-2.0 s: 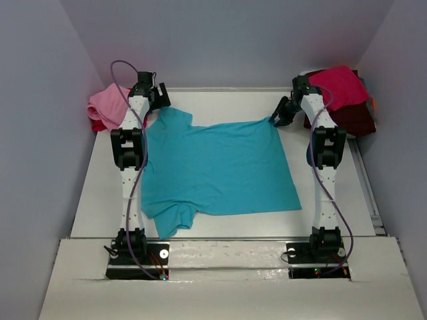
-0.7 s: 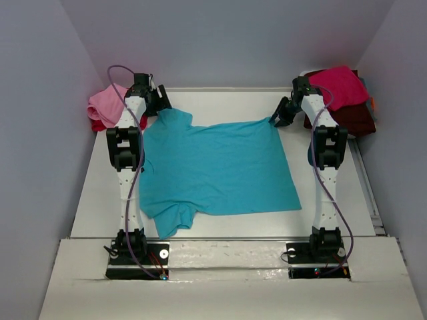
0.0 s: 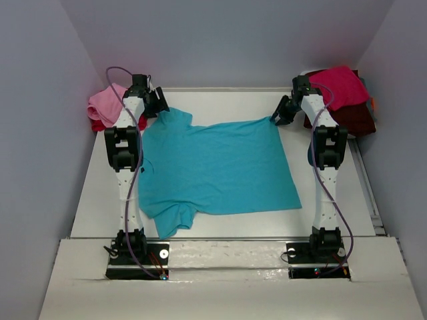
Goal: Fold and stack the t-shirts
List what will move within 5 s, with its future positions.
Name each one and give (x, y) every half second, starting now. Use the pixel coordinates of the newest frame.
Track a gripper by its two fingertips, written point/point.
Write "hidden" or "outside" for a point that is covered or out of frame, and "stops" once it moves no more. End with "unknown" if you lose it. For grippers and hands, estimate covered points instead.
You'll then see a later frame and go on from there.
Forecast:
right gripper: (270, 120)/(276, 125) (270, 118)/(277, 124) (272, 115)/(280, 121) (274, 112)/(282, 118) (274, 112)/(283, 118) (274, 113)/(282, 119) (274, 116)/(283, 122) (274, 117)/(285, 121) (272, 119)/(283, 123) (270, 121)/(281, 125) (266, 120)/(276, 123)

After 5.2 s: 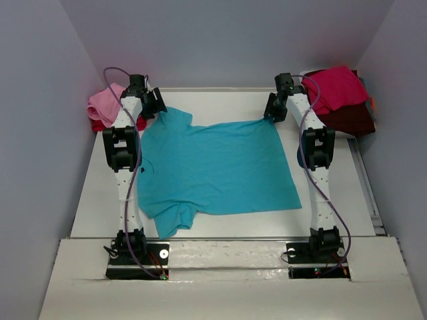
turquoise t-shirt: (210, 169) (210, 169) (210, 169) (210, 169) (210, 169) (211, 169) (211, 169) (213, 165) (214, 163) stops
left gripper: (167, 112)/(153, 118) (167, 114)/(157, 118) (164, 116)/(159, 118) (162, 117)/(160, 118) (164, 115)/(162, 116) (168, 104)/(166, 105) (164, 105)/(162, 107) (164, 99)/(162, 100) (165, 98)/(163, 99) (167, 97)/(165, 99) (171, 102)/(169, 103)
right gripper: (265, 119)/(274, 123) (266, 119)/(272, 123) (267, 120)/(270, 122) (268, 121)/(270, 123) (268, 122)/(270, 124) (271, 125)/(273, 126) (273, 119)/(275, 121) (278, 118)/(280, 119) (281, 118)/(283, 119) (283, 117)/(285, 119) (284, 120)/(286, 121)

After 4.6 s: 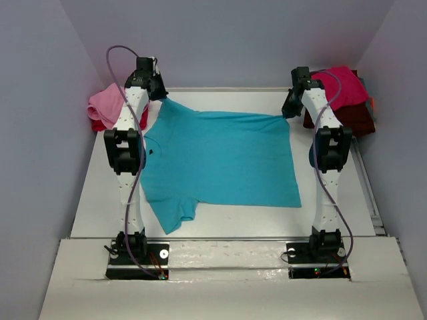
turquoise t-shirt: (215, 161) (214, 163) (213, 167) (213, 171) (213, 173) (213, 175) stops
left gripper: (167, 97)/(165, 99) (173, 103)/(171, 104) (174, 115)/(172, 116) (171, 125)/(169, 126) (170, 135)/(168, 137) (169, 140)/(167, 142) (168, 150)/(165, 151) stops
right gripper: (284, 117)/(286, 119) (284, 121)/(286, 122) (284, 129)/(286, 130) (285, 137)/(287, 138) (286, 141)/(289, 142) (288, 148)/(290, 150) (289, 153)/(292, 154) stops

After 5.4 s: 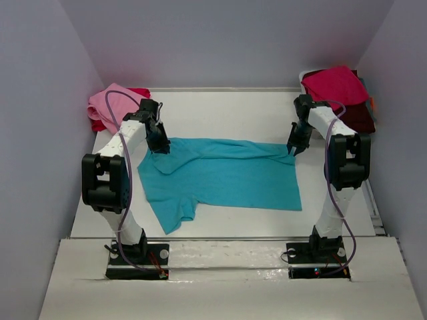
left gripper: (169, 153)/(166, 154) (169, 153)/(166, 154) (169, 154)/(166, 155) (168, 166)/(163, 168) (168, 167)/(158, 171) (163, 166)/(153, 171) (161, 167)/(154, 171) (159, 160)/(154, 163) (159, 162)/(152, 166) (159, 165)/(152, 169) (158, 165)/(155, 166)
right gripper: (289, 154)/(294, 156) (286, 163)/(291, 165) (284, 173)/(287, 175) stops

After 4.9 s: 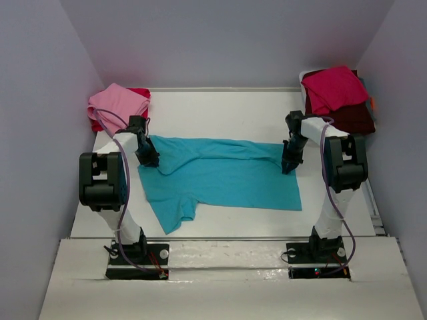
left gripper: (158, 166)/(155, 167) (156, 162)/(154, 163) (161, 158)/(159, 159) (166, 176)/(165, 177) (168, 184)/(167, 185) (171, 192)/(169, 194) (171, 191)/(169, 192) (169, 187)/(167, 189) (170, 178)/(161, 182) (171, 160)/(162, 164) (174, 155)/(164, 158)
right gripper: (283, 173)/(286, 175) (283, 173)/(286, 175) (283, 173)/(286, 175) (283, 173)/(286, 175) (283, 173)/(286, 175) (283, 173)/(286, 175) (289, 170)/(291, 171) (292, 170)/(294, 171) (289, 165)/(297, 167) (287, 156)/(294, 158) (284, 151)/(290, 153)

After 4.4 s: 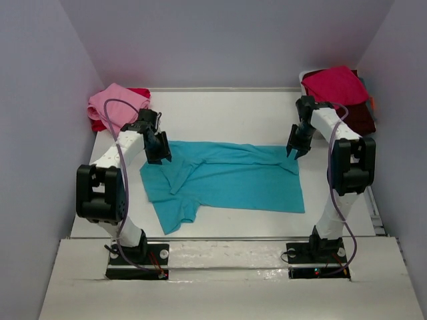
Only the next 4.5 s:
turquoise t-shirt: (216, 179) (216, 179) (216, 179) (216, 179) (214, 174) (213, 165) (213, 159) stops
left gripper: (171, 161)/(161, 165) (173, 156)/(164, 159) (175, 151)/(166, 154) (172, 154)/(163, 157) (166, 147)/(158, 151) (163, 135)/(155, 139) (165, 121)/(157, 125) (169, 119)/(159, 122) (165, 130)/(155, 134) (161, 141)/(151, 145)
right gripper: (288, 157)/(295, 159) (285, 152)/(291, 154) (282, 147)/(287, 149) (284, 152)/(289, 153) (283, 147)/(289, 148) (283, 137)/(289, 139) (284, 127)/(290, 129) (285, 125)/(292, 127) (282, 133)/(289, 135) (279, 142)/(286, 143)

